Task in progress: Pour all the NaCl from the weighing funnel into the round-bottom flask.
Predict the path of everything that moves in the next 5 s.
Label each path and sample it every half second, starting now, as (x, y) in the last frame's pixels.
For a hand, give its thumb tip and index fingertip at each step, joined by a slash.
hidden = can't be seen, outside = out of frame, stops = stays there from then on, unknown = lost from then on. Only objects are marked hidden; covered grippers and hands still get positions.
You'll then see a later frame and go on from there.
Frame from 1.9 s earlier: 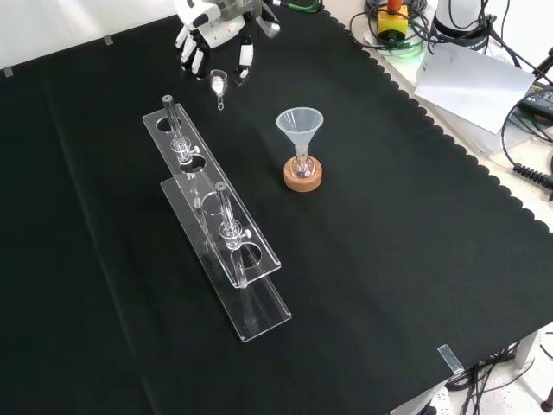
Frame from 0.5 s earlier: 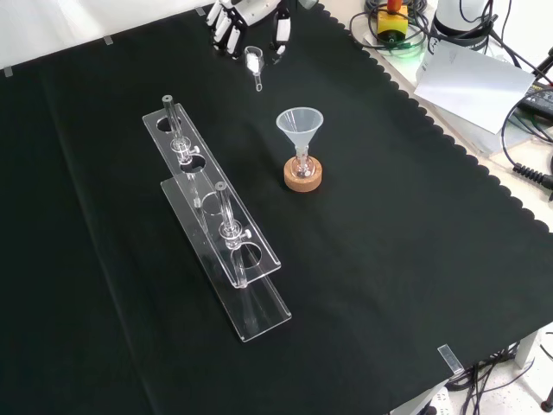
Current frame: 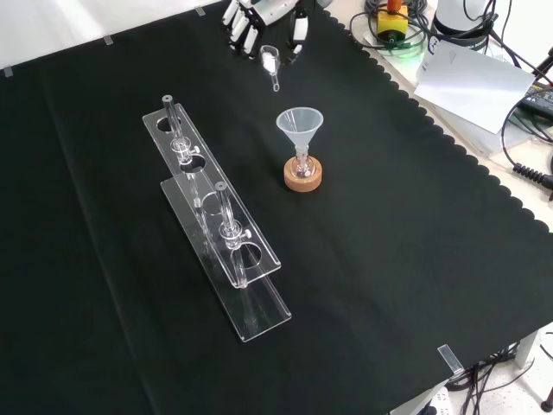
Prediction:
glass weighing funnel: (270, 65) (286, 70) (287, 77) (286, 80) (285, 82) stops
white five-fingered robot hand: (289, 61)/(253, 58) (305, 66)/(268, 64) (305, 73)/(268, 72) (303, 75)/(266, 77) (302, 77)/(265, 80) stops

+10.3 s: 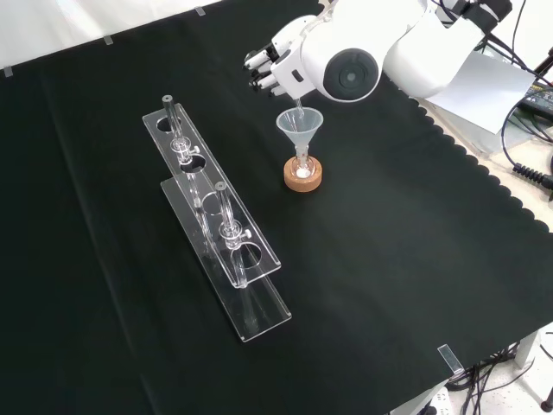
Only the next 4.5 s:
glass weighing funnel: (296, 91) (296, 92) (296, 93) (296, 93) (294, 93) (291, 92) (286, 90) (281, 85) (275, 77) (270, 68)
white five-fingered robot hand: (310, 77)/(274, 94) (310, 78)/(274, 96) (310, 79)/(274, 97) (310, 79)/(274, 97) (308, 79)/(272, 97) (306, 77)/(268, 95) (302, 75)/(264, 91) (297, 71)/(259, 85) (293, 65)/(254, 76) (289, 61)/(251, 67)

